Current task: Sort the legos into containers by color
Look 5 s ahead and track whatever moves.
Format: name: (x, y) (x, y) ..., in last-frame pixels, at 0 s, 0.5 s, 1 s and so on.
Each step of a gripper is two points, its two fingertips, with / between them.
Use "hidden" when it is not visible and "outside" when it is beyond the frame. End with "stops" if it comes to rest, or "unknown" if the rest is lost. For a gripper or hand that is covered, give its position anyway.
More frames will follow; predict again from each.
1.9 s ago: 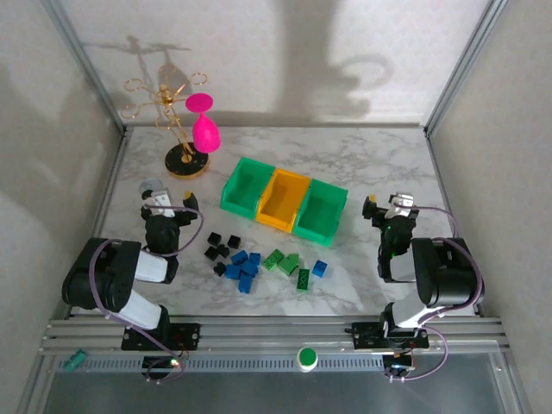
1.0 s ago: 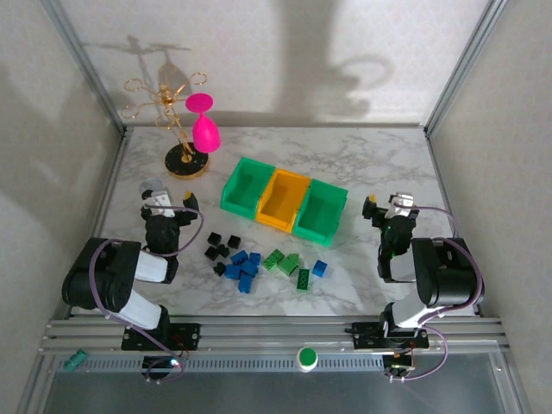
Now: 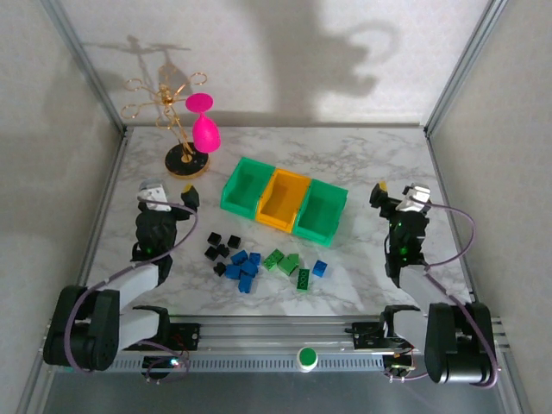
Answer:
robot's left gripper: (158, 190)/(187, 185) (141, 198)/(165, 181) (157, 201)/(179, 184) (188, 201)/(212, 191) (217, 213)/(241, 209) (231, 223)/(256, 223) (234, 226)/(259, 227) (235, 227)/(260, 228) (237, 220)/(262, 220) (238, 212)/(264, 212) (236, 208)/(263, 206)
robot's right gripper: (384, 183)/(414, 192) (387, 185)/(413, 199) (372, 193)/(397, 207) (344, 209)/(370, 220) (320, 229)/(347, 239) (309, 255)/(334, 263) (312, 263)/(328, 268) (317, 264)/(326, 267) (314, 247)/(322, 249) (317, 212)/(325, 215) (315, 198)/(324, 200)

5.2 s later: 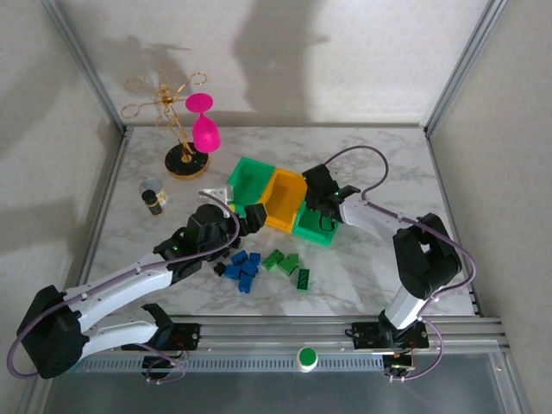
robot's left gripper: (234, 206)/(261, 204) (232, 204)/(259, 202) (231, 204)/(258, 201) (227, 204)/(253, 201) (207, 217)/(234, 211) (191, 232)/(219, 221) (184, 235)/(211, 223) (183, 236)/(210, 223) (184, 234)/(211, 222) (194, 228)/(220, 216) (212, 222)/(238, 214)
robot's right gripper: (315, 198)/(323, 200) (314, 199)/(323, 201) (315, 198)/(326, 200) (305, 193)/(319, 196) (263, 239)/(280, 236) (239, 277)/(258, 272) (235, 284)/(255, 280) (247, 284)/(260, 282) (249, 278)/(260, 277) (281, 238)/(291, 239) (307, 215)/(316, 217)

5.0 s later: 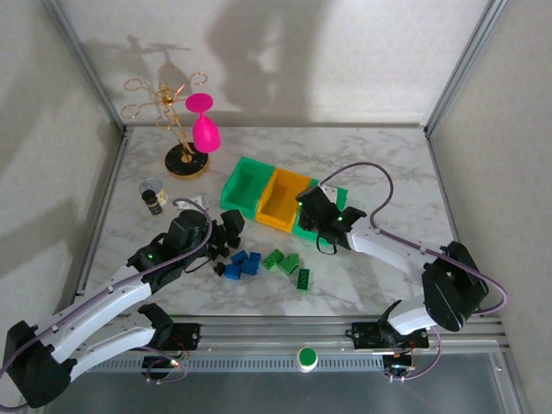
blue lego brick: (249, 268) (249, 268) (249, 268) (249, 268) hidden hidden hidden hidden hidden (248, 251) (247, 251)
blue lego brick: (254, 259) (254, 259) (254, 259) (254, 259) hidden hidden hidden (254, 259) (255, 254) (257, 247) (257, 245)
robot's left gripper: (212, 223)/(238, 214) (215, 220)/(241, 212) (215, 217)/(241, 209) (214, 215)/(240, 208) (203, 223)/(229, 214) (191, 231)/(218, 220) (181, 231)/(207, 218) (172, 235)/(197, 219) (167, 237)/(191, 220) stops
robot's right gripper: (307, 215)/(316, 217) (308, 217)/(317, 218) (309, 213)/(321, 215) (301, 204)/(315, 206) (264, 238)/(280, 236) (240, 268)/(257, 265) (233, 275)/(252, 271) (227, 283)/(246, 278) (227, 276)/(245, 271) (225, 271)/(244, 263) (229, 270)/(240, 265)

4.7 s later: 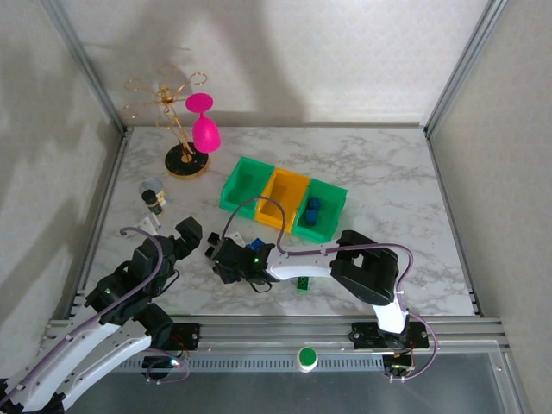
robot's left gripper: (167, 237)/(191, 220) (166, 237)/(190, 219) (176, 231)/(200, 215) (203, 224)/(228, 214) (214, 223)/(239, 215) (215, 224)/(240, 216) (215, 224)/(240, 216) (200, 229)/(226, 219) (187, 232)/(213, 220) stops
robot's right gripper: (225, 270)/(240, 263) (231, 269)/(239, 265) (247, 252)/(257, 250) (301, 221)/(310, 222) (309, 213)/(318, 214) (307, 208)/(321, 210) (295, 203)/(310, 204) (248, 241)/(264, 238) (239, 256)/(258, 250) stops

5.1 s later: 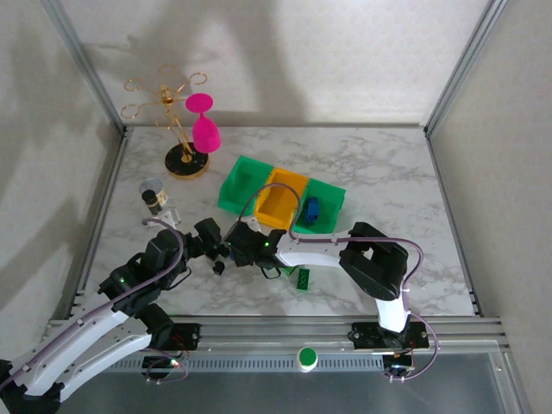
robot's left gripper: (186, 234)/(212, 221) (186, 234)/(212, 221) (191, 232)/(217, 220) (214, 228)/(239, 219) (226, 226)/(251, 218) (227, 226)/(252, 219) (227, 223)/(252, 216) (215, 223)/(241, 215) (203, 231)/(229, 221) stops
robot's right gripper: (241, 253)/(257, 248) (243, 252)/(256, 248) (253, 242)/(266, 239) (310, 201)/(324, 203) (317, 194)/(330, 196) (313, 195)/(327, 197) (311, 189)/(326, 191) (274, 211)/(291, 209) (257, 243)/(273, 237) (252, 241)/(266, 235) (254, 241)/(265, 235)

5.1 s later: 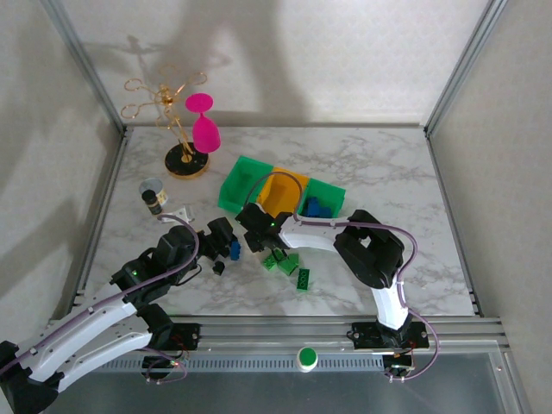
robot's left gripper: (199, 231)/(225, 221) (199, 231)/(225, 221) (213, 230)/(238, 221) (228, 227)/(254, 219) (229, 227)/(255, 220) (222, 224)/(248, 217) (199, 234)/(225, 223) (190, 237)/(216, 226) (189, 239)/(216, 227) (189, 239)/(216, 227) (197, 236)/(222, 225)
robot's right gripper: (254, 241)/(264, 236) (255, 236)/(265, 232) (296, 207)/(307, 206) (311, 203)/(322, 203) (311, 197)/(326, 198) (284, 204)/(302, 203) (242, 244)/(262, 240) (229, 248)/(247, 245) (235, 249)/(248, 246) (240, 248)/(247, 247) (247, 239)/(253, 237)

